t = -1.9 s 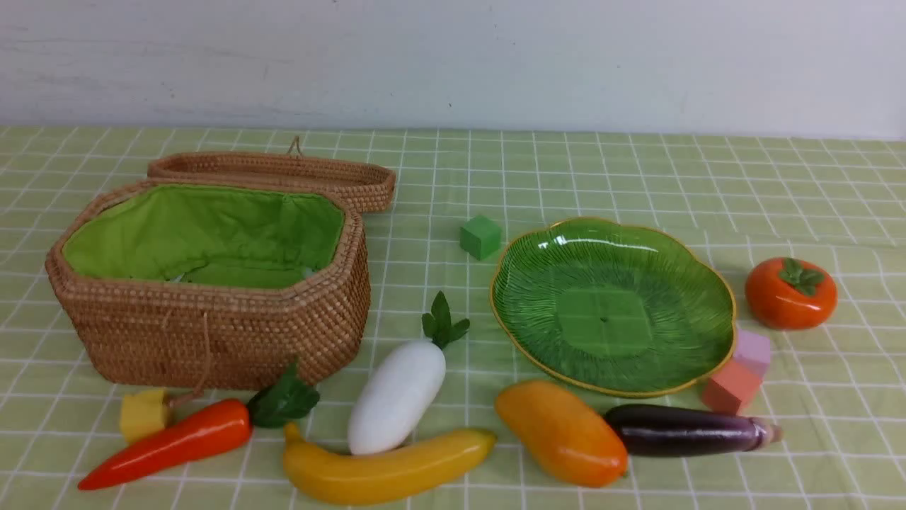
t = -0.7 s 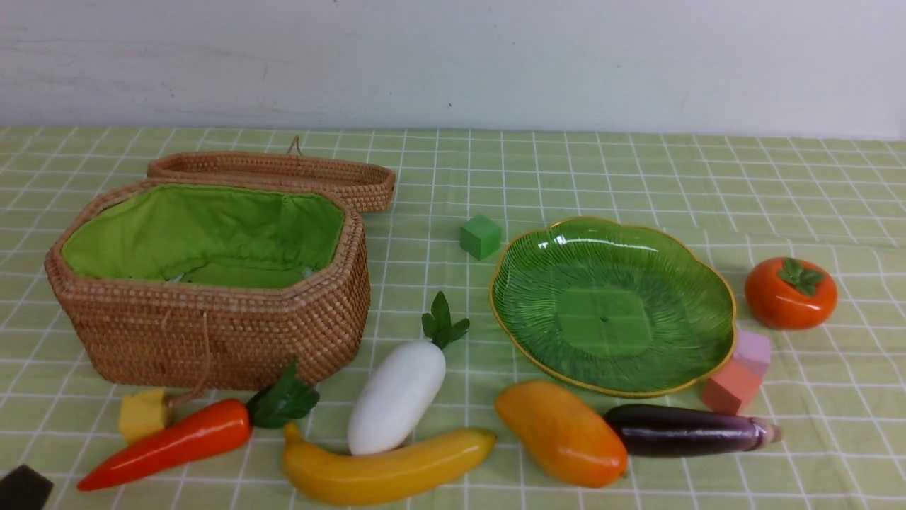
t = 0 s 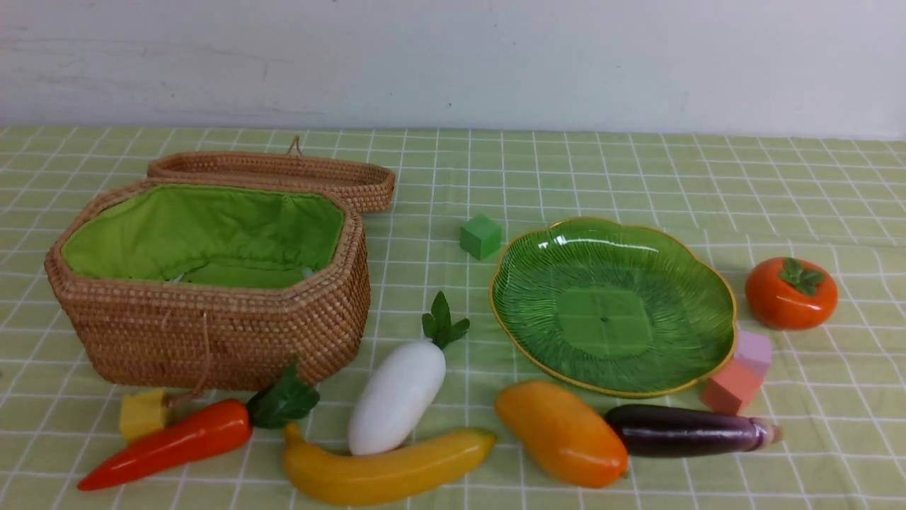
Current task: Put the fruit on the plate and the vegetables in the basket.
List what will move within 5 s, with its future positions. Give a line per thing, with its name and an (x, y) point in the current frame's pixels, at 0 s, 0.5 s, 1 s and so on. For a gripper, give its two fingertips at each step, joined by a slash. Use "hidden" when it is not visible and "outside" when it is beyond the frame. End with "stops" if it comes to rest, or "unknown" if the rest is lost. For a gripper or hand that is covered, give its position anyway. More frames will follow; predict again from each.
orange carrot with green leaves: (200, 432) (200, 432) (200, 432) (200, 432) (200, 437) (198, 417) (193, 302) (188, 199) (187, 187) (239, 273) (239, 273)
robot's left gripper: outside (143, 401)/(143, 401) (175, 475)/(178, 478) (174, 435)/(199, 487) (198, 414)/(217, 466) (199, 435)/(213, 476) (165, 441)/(186, 485) (186, 170)/(204, 220) (184, 167)/(198, 211) (157, 144)/(198, 213) (335, 445)/(335, 446)
robot's right gripper: outside outside outside outside outside outside outside outside outside outside (904, 461)/(905, 450)

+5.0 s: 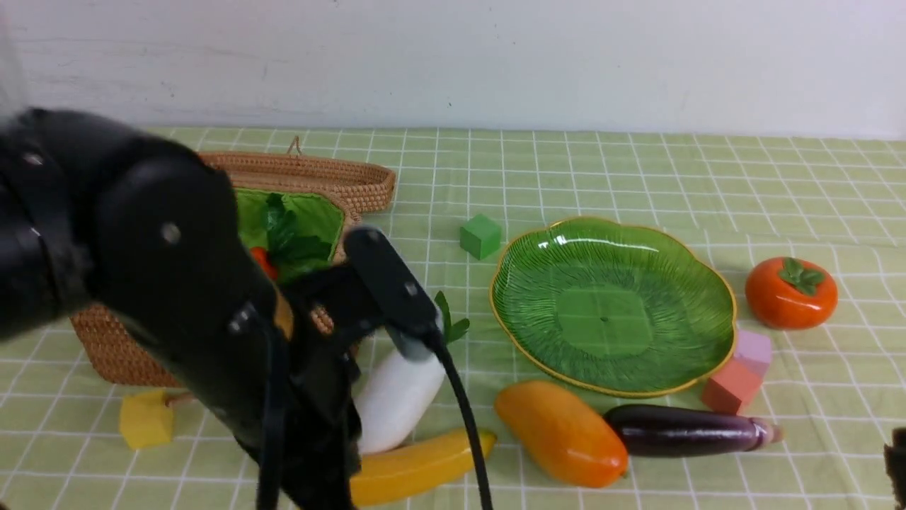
yellow banana: (385, 472) (385, 472) (380, 468) (353, 480) (372, 421) (593, 229) (597, 271) (601, 312) (603, 334) stops
robot's left gripper: (335, 445)/(335, 446) (335, 442)/(349, 509) (336, 458)/(342, 508) (314, 480)/outside (314, 430)/(328, 475) (554, 249)/(576, 277) (602, 282)/(623, 307) (572, 251)/(618, 284) (443, 261)/(443, 261) (371, 406)/(416, 436) (375, 386)/(433, 426)
robot's right gripper: (904, 461)/(905, 450) outside outside outside outside outside outside outside outside outside outside

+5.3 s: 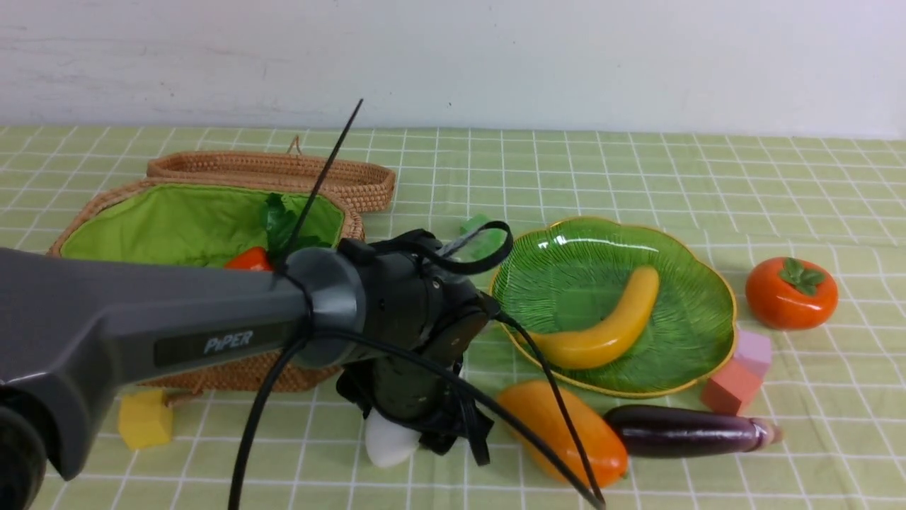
white radish with green leaves: (409, 395) (435, 290) (246, 184) (226, 228) (219, 245) (214, 258) stops
orange mango: (562, 433) (562, 433) (562, 433) (562, 433) (562, 433) (562, 433) (562, 433) (566, 431) (570, 431) (558, 428) (544, 422)
robot's left gripper: (380, 406)/(430, 437) (381, 293)/(436, 339) (205, 185)/(235, 238) (168, 175)/(207, 237) (236, 172)/(256, 181) (282, 388)/(282, 388) (198, 444)/(198, 444) (199, 444)/(199, 444) (199, 452)/(199, 452) (199, 461)/(199, 461) (199, 463)/(199, 463)
robot's right gripper: outside outside (864, 210)/(868, 191) (854, 237)/(858, 217) (858, 326)/(863, 311) (760, 371)/(770, 368) (579, 446)/(594, 430) (530, 441)/(589, 397) (547, 453)/(605, 418) (524, 475)/(583, 445) (508, 463)/(566, 442)

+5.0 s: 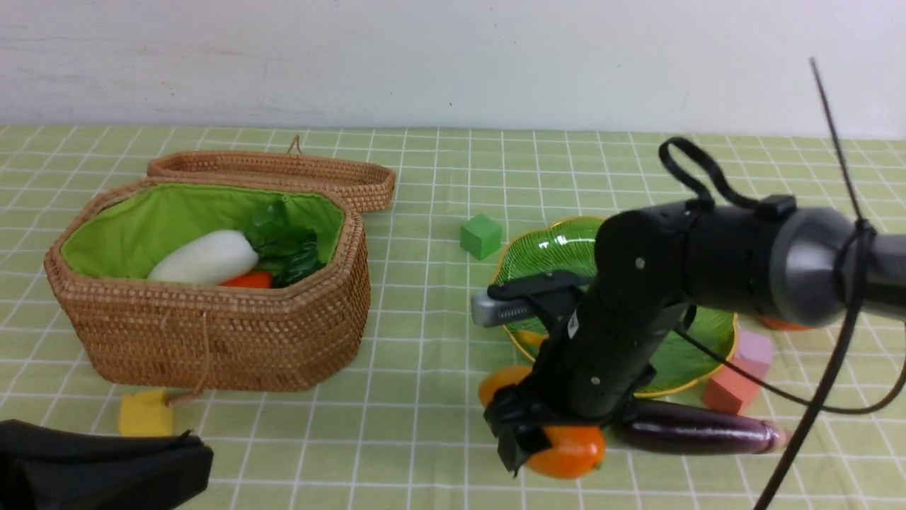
orange mango: (544, 422) (564, 274) (569, 285) (597, 280) (592, 267) (584, 263) stops
purple eggplant: (695, 428) (698, 428) (698, 428) (698, 429) (698, 429) (698, 431) (702, 445) (659, 427) (415, 251) (219, 111) hidden
robot's left gripper: (199, 463)/(199, 463) (192, 344)/(192, 345) (173, 273)/(175, 274) (186, 319)/(189, 322) (201, 425)/(204, 429) (217, 458)/(220, 463) (218, 458)/(221, 464) (218, 466)/(221, 472) (153, 312)/(158, 316) outside outside
robot's right gripper: (508, 463)/(566, 442) (555, 246)/(613, 237) (546, 267)/(609, 256) (690, 303)/(709, 295) (750, 457)/(757, 428) (704, 466)/(712, 409) (698, 480)/(701, 430) (694, 497)/(701, 458) (321, 223)/(350, 186) (209, 161)/(242, 133) (244, 198)/(292, 155)

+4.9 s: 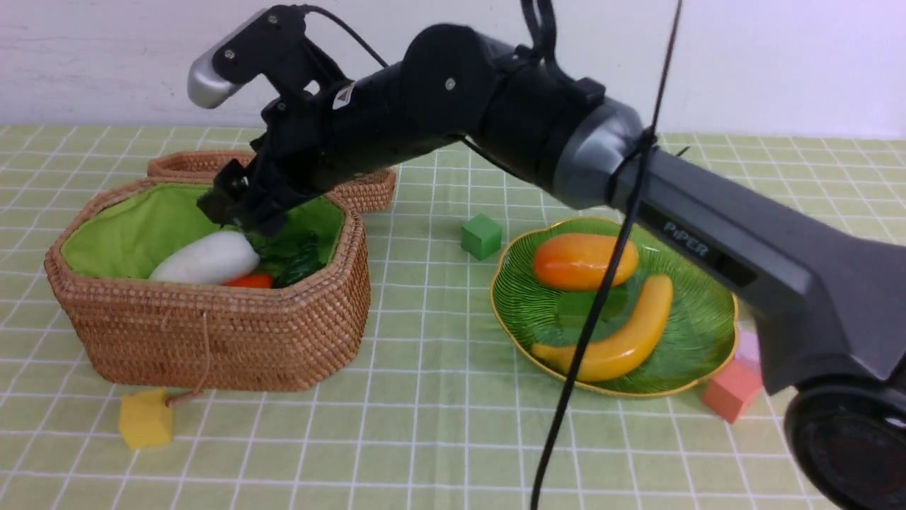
red-orange persimmon: hidden (791, 293) (791, 293) (787, 290) (770, 283) (800, 251) (719, 270) (638, 290) (598, 301) stops
robot's left gripper: outside (159, 418)/(164, 423) outside outside outside outside (216, 497)/(218, 506) (185, 388)/(189, 395) (174, 370)/(177, 375) (67, 472)/(67, 472) outside
robot's right gripper: (210, 204)/(262, 152) (525, 97)/(526, 96) (841, 271)/(872, 276) (783, 281)/(837, 316) (759, 272)/(798, 298) (788, 237)/(832, 257) (639, 249)/(683, 256) (557, 267)/(608, 268) (660, 251)/(698, 251) outside outside

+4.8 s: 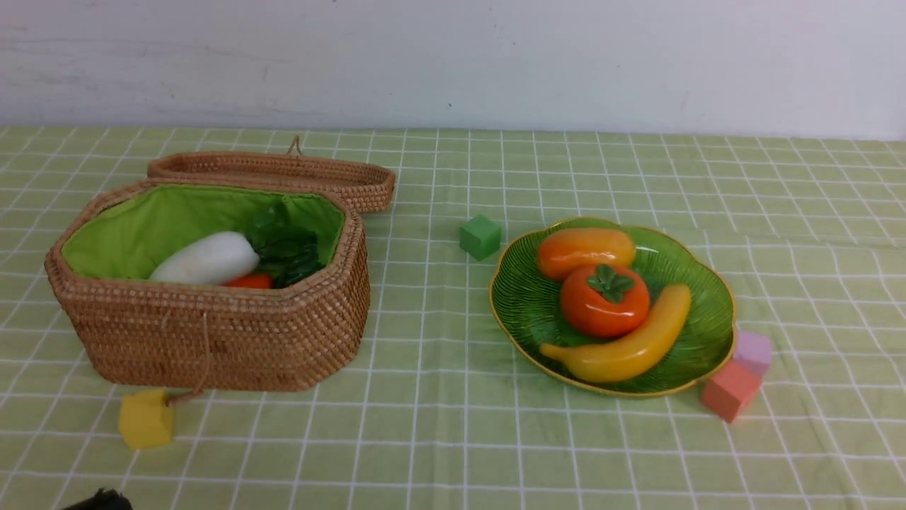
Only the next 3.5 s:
robot's left gripper: outside outside outside outside outside (40, 474)/(40, 474) outside outside

